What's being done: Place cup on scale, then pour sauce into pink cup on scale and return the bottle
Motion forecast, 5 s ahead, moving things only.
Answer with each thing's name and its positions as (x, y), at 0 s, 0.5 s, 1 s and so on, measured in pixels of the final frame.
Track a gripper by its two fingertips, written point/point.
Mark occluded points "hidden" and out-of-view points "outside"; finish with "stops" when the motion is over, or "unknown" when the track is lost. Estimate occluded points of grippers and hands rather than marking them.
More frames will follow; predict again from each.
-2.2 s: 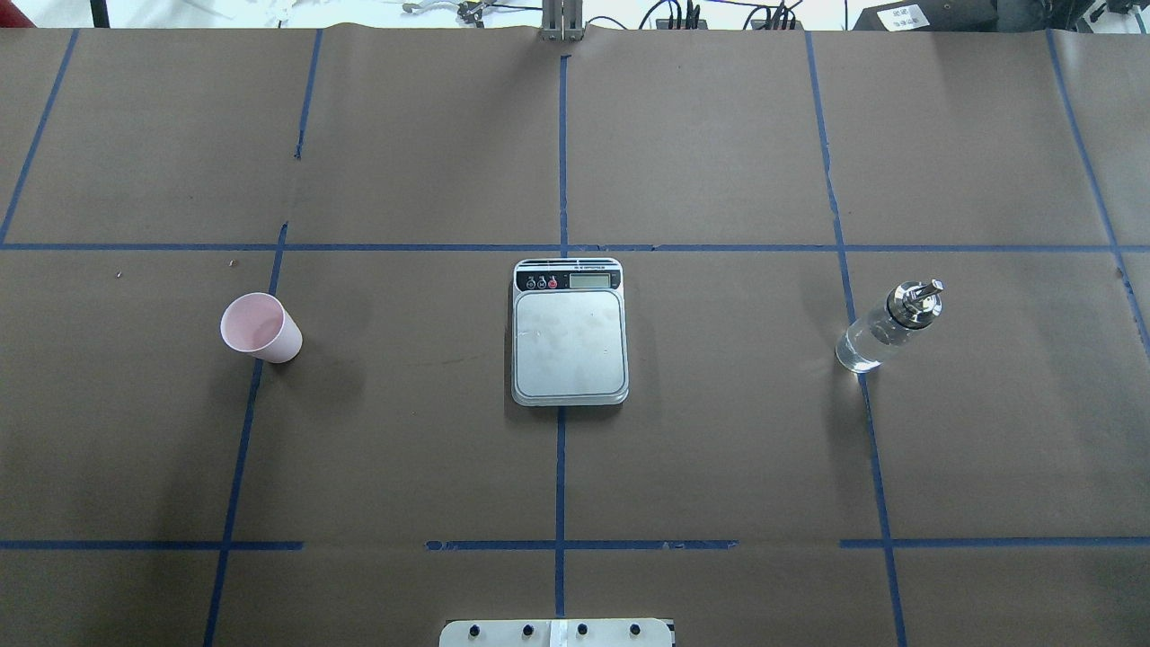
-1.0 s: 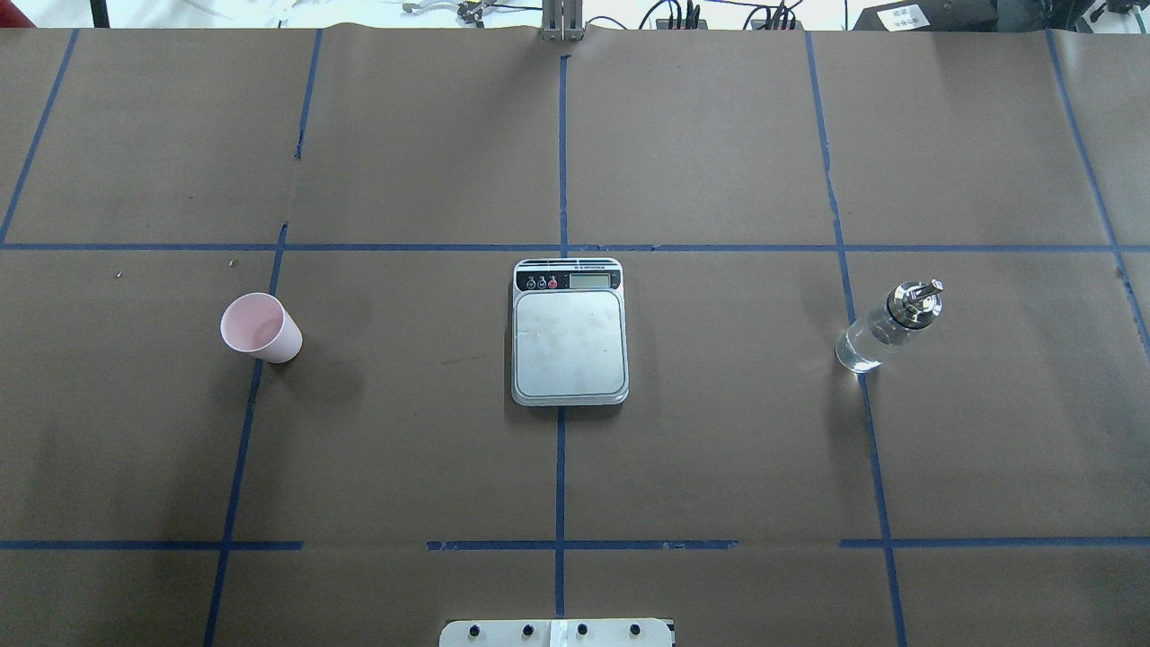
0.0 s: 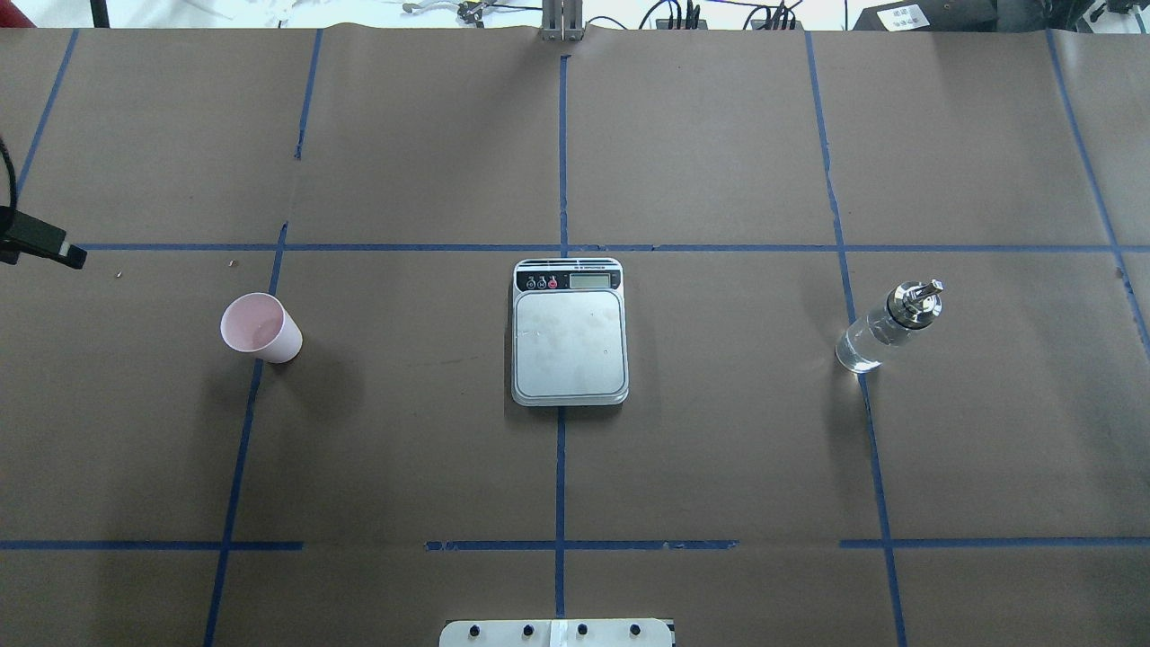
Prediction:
pink cup: (262, 329) (262, 329) (262, 329) (263, 328) (265, 328) (277, 323) (429, 259) (553, 290) (565, 304) stops
robot's left gripper: (12, 255)/(73, 261) (138, 288)/(197, 290) (190, 306)/(248, 309) (201, 321)/(256, 324) (223, 332)/(254, 334) (270, 303)/(272, 302) (431, 269)/(433, 269) (530, 301)/(532, 300) (536, 310)/(538, 310) (535, 318)/(537, 318) (517, 318)/(562, 312)
robot's right gripper: outside outside outside outside outside outside (1142, 237)/outside (1121, 239)/outside (1120, 239)/outside (1114, 242)/outside (1093, 270)/(1136, 246)

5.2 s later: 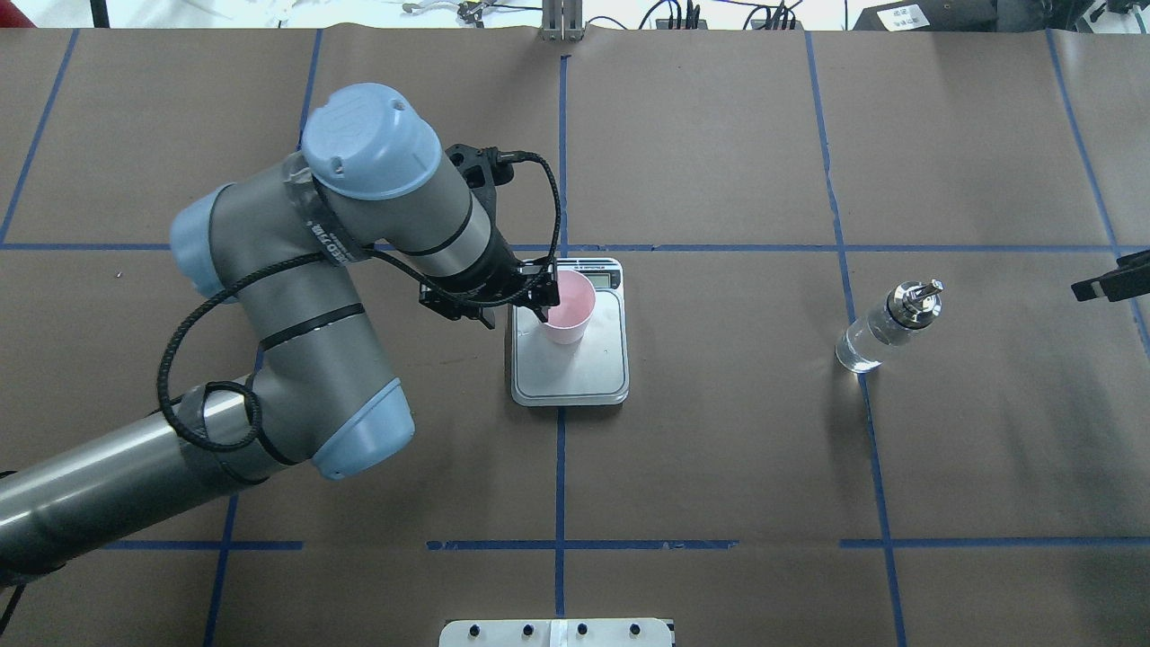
robot's left gripper: (498, 319)/(546, 313) (442, 289)/(489, 282) (423, 280)/(469, 272) (422, 275)/(468, 267) (419, 271)/(465, 263) (411, 266)/(456, 258) stops
robot's right gripper: (1073, 293)/(1115, 269) (996, 344)/(1037, 324) (936, 385)/(977, 365) (877, 402)/(924, 380) (877, 379)/(932, 358) (881, 372)/(942, 353) (860, 368)/(924, 351) (860, 360)/(926, 348) (859, 356)/(924, 349) (850, 352)/(916, 345) (852, 341)/(919, 335)

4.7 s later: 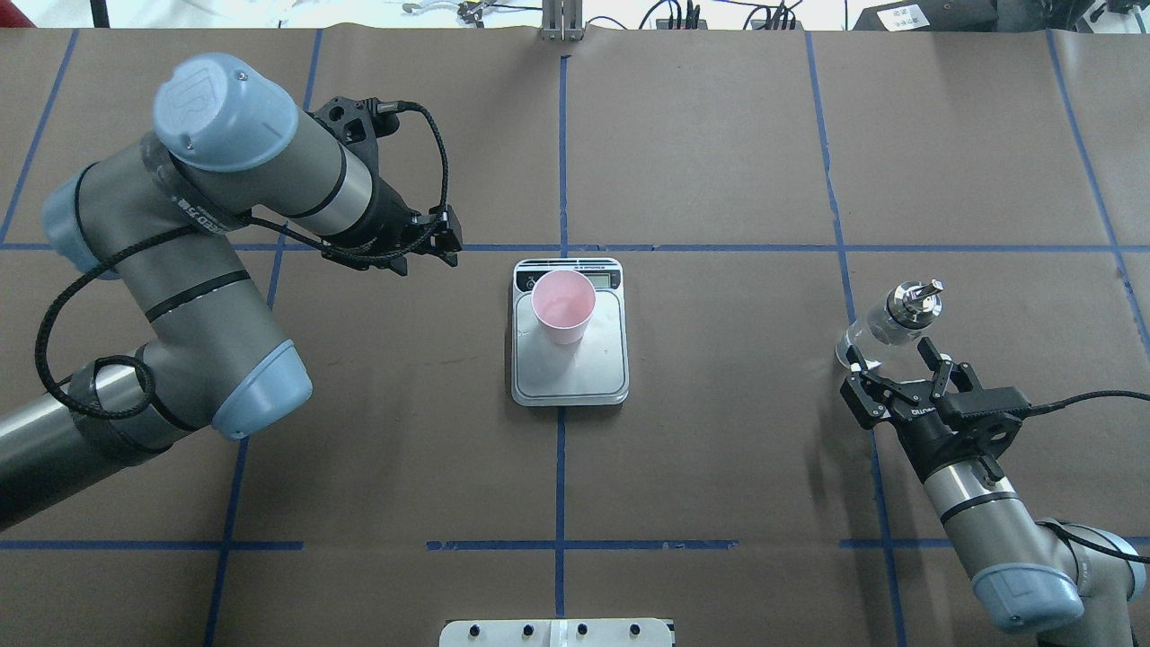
clear bottle with metal spout: (886, 327) (886, 327) (886, 327) (886, 327) (887, 326) (870, 318) (817, 299) (716, 265) (692, 254) (686, 255) (681, 261)
robot's left gripper: (407, 267)/(453, 259) (405, 268)/(451, 260) (403, 269)/(448, 261) (402, 269)/(448, 261) (402, 269)/(448, 261) (401, 270)/(447, 261) (390, 272)/(436, 263) (366, 270)/(412, 264) (317, 264)/(363, 262) (295, 261)/(341, 260) (285, 257)/(332, 257)
robot's right gripper: (852, 349)/(918, 342) (851, 338)/(918, 332) (840, 329)/(905, 324) (842, 325)/(908, 320) (843, 320)/(896, 316) (833, 309)/(879, 305) (788, 290)/(837, 281) (695, 263)/(744, 248) (687, 250)/(727, 226) (688, 258)/(712, 229) (693, 260)/(707, 230)

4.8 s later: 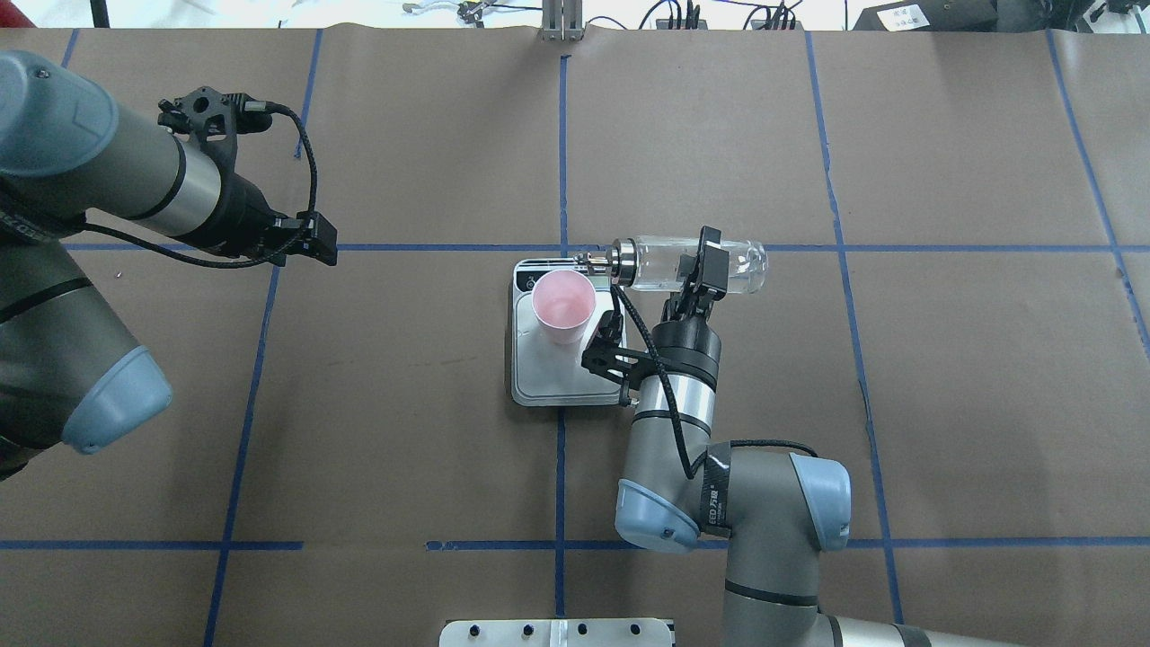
clear bottle with metal spout: (681, 264) (681, 258) (682, 251) (683, 245) (689, 239) (705, 233) (718, 230) (724, 234) (722, 261) (754, 270) (814, 287)
robot's right gripper: (690, 261)/(709, 232) (696, 254)/(702, 223) (702, 242)/(693, 212) (705, 235)/(692, 205) (711, 228)/(697, 197) (727, 223)/(714, 191) (737, 220)/(730, 185) (738, 236)/(751, 201) (712, 262)/(752, 236) (707, 275)/(760, 263) (777, 282)/(826, 286)

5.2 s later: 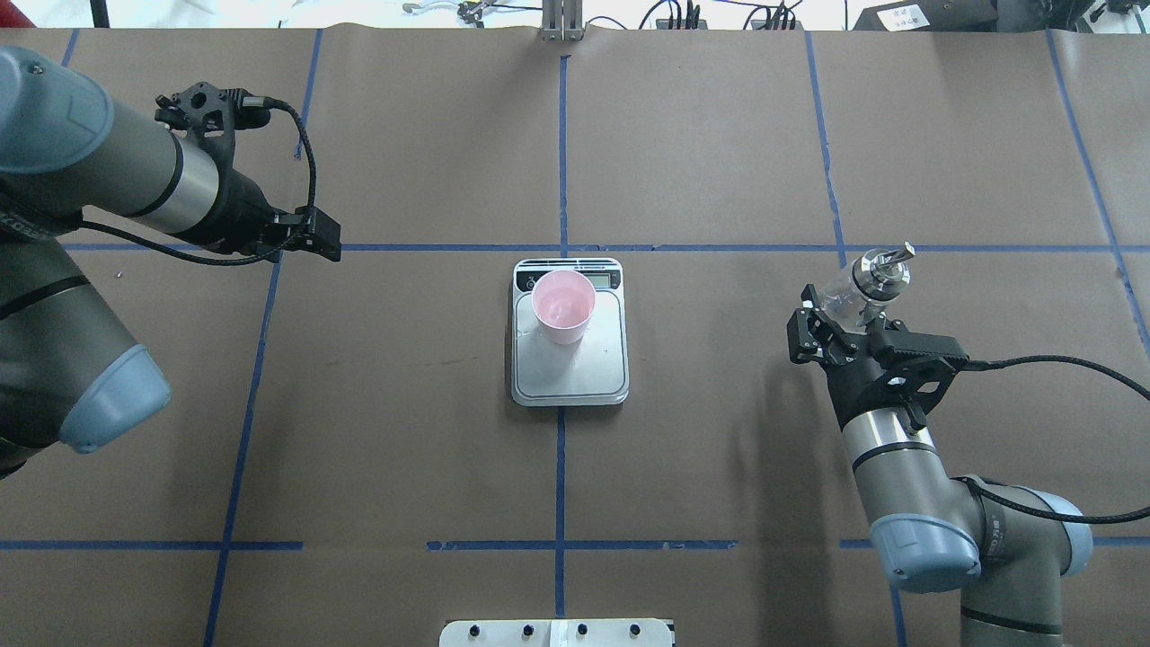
clear bottle with metal spout: (855, 298) (872, 313) stops
robot's left gripper: (282, 254)/(336, 253) (265, 249)/(336, 248) (264, 248)/(335, 247) (262, 247)/(333, 246) (263, 247)/(334, 245) (263, 247)/(334, 245) (263, 247)/(335, 245) (253, 245)/(324, 246) (159, 198)/(229, 215) (14, 154)/(85, 177) outside
robot's right gripper: (807, 290)/(854, 296) (832, 303)/(877, 310) (840, 304)/(885, 311) (838, 303)/(892, 311) (827, 306)/(892, 315) (830, 339)/(897, 344) (872, 368)/(942, 368) (937, 383)/(1009, 377) (957, 371)/(1028, 361) (1013, 320)/(1084, 308) (1129, 244)/outside

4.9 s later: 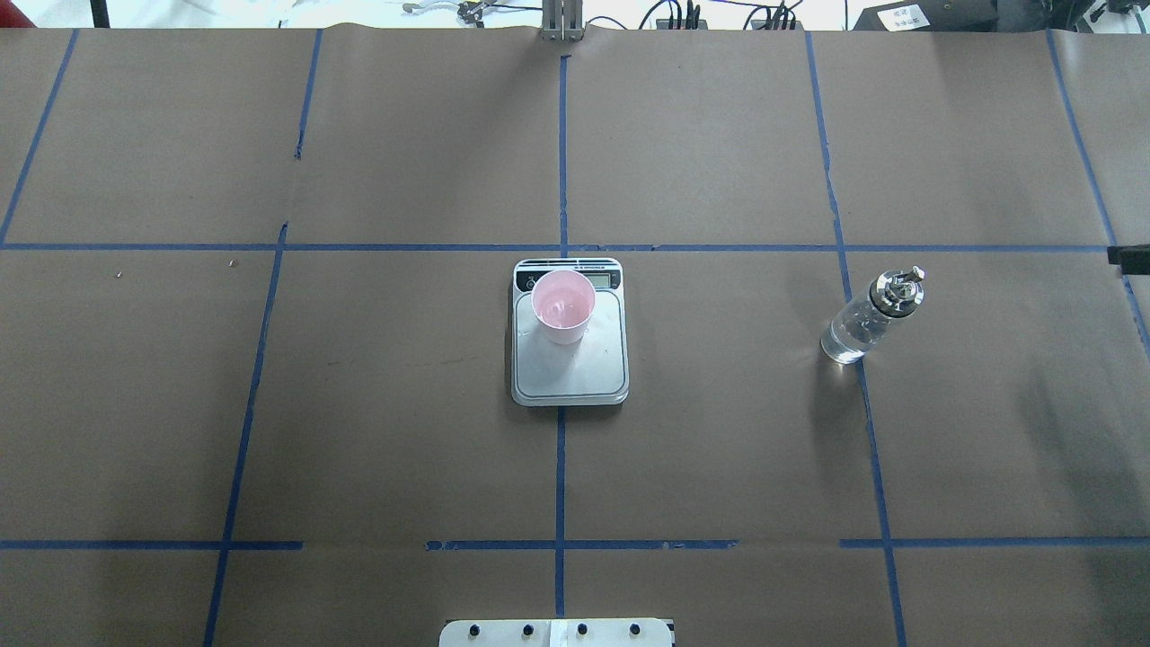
robot's right gripper: (1111, 256)/outside outside outside outside outside outside outside outside outside outside outside

